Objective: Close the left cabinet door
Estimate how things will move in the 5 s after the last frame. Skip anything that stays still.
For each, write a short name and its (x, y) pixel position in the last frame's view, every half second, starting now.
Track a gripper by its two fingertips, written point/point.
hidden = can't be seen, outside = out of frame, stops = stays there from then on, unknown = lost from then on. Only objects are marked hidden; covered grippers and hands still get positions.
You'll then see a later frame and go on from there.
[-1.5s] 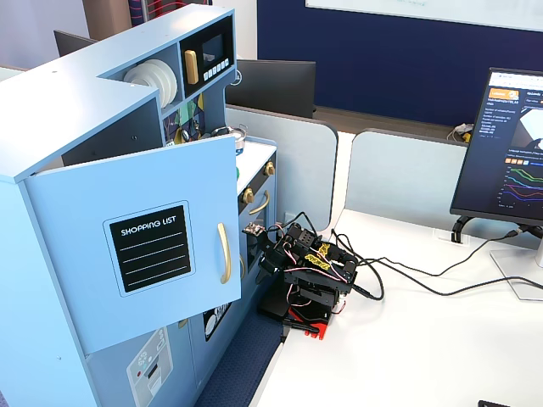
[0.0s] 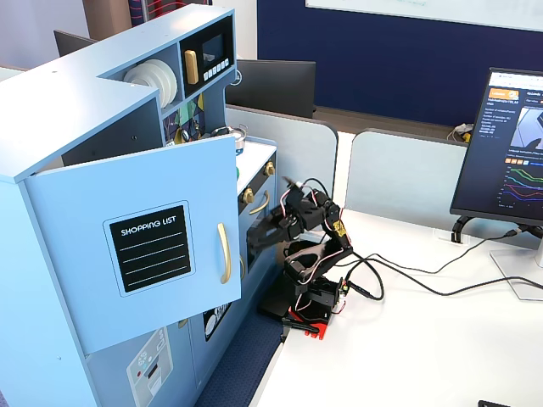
light blue cabinet door with shopping list: (144, 238) (144, 238) (144, 238) (143, 237) (136, 232) (122, 224) (113, 220) stops
black robot gripper: (248, 247)/(250, 254) (250, 236)/(257, 245) (248, 240)/(257, 251) (235, 250)/(243, 262) (215, 233)/(222, 244) (190, 210)/(194, 221) (172, 199)/(172, 211) (172, 199)/(171, 211) (188, 203)/(189, 213) (216, 220)/(216, 227) (243, 261)/(245, 264)

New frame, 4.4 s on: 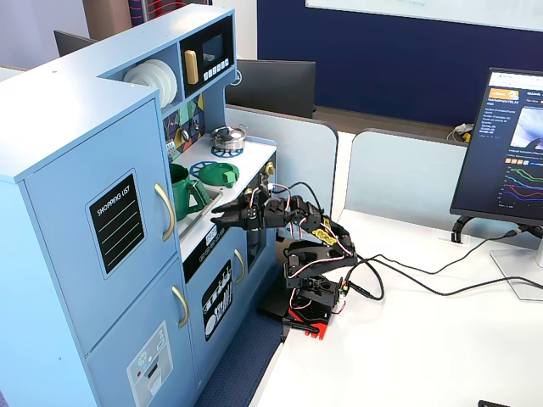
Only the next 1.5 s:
black robot gripper: (210, 211)/(210, 220) (238, 255)/(240, 258) (257, 279)/(259, 283) (257, 280)/(259, 283)

